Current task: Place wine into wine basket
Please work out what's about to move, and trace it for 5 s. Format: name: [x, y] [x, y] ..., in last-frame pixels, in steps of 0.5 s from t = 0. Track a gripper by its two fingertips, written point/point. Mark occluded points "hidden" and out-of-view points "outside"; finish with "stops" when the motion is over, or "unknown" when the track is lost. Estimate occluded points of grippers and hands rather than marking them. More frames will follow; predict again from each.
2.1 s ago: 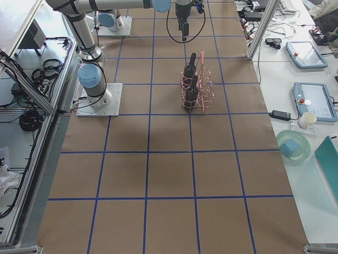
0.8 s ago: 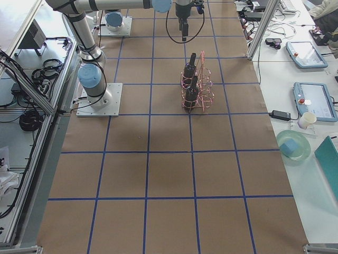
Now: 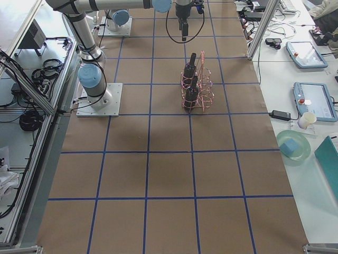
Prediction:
dark wine bottle: hidden hidden hidden hidden hidden hidden [176, 29] [170, 29] [163, 29] [158, 30] [158, 32]
robot's left gripper: outside outside outside outside outside [186, 3]/[186, 6] [176, 12]/[176, 15] [169, 10]/[169, 12] [160, 10]/[160, 13] [159, 13]/[160, 15] [159, 15]/[160, 17]

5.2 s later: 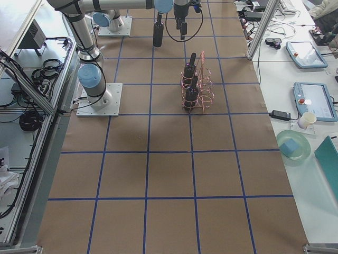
robot's left gripper: [159, 15]/[160, 18] [160, 16]/[160, 19] [160, 14]/[161, 20] [165, 4]/[167, 11] outside outside outside stops
robot's right gripper: [178, 30]/[182, 40] [179, 26]/[182, 36] [178, 25]/[182, 35] [179, 25]/[182, 35] [180, 27]/[183, 38] [173, 22]/[173, 32] [161, 10]/[160, 19] [160, 9]/[158, 18] [159, 12]/[157, 20] [159, 15]/[157, 23] [159, 19]/[158, 25]

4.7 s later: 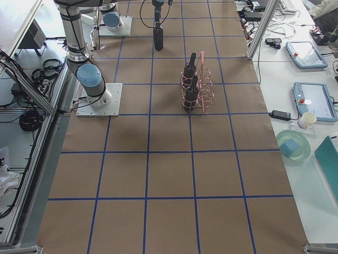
dark wine bottle: [158, 35] [158, 35] [158, 35] [158, 35] [159, 37] [160, 40] [161, 43] [167, 49] [174, 56] [181, 62] [188, 68]
robot's right gripper: [159, 17]/[157, 25] [159, 19]/[158, 26] [158, 19]/[157, 25] [158, 20]/[156, 25] [157, 21]/[157, 24] [158, 17]/[158, 20] [160, 21]/[159, 25] [165, 35]/[165, 39] [178, 40]/[178, 44] [186, 49]/[186, 53] [188, 53]/[189, 57]

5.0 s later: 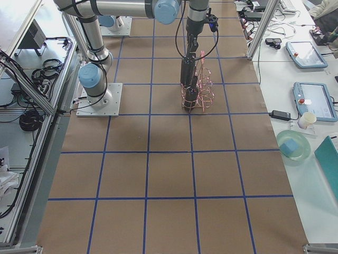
dark wine bottle: [188, 68] [189, 69] [190, 70] [191, 71] [191, 72] [190, 75] [190, 79] [189, 83] stops
robot's right gripper: [188, 53]/[189, 57] [189, 54]/[190, 58] [191, 55]/[192, 59] [192, 55]/[193, 60] [191, 57]/[192, 61] [191, 60]/[192, 64] [189, 65]/[190, 69] [188, 70]/[188, 74] [187, 71]/[188, 76] [189, 55]/[192, 67] [184, 35]/[187, 46]

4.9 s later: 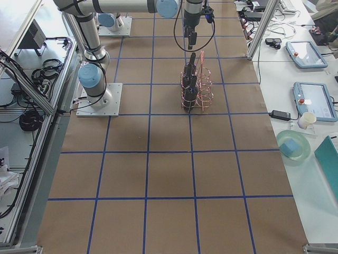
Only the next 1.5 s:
robot's right gripper: [186, 39]/[189, 50] [181, 28]/[184, 39] stops

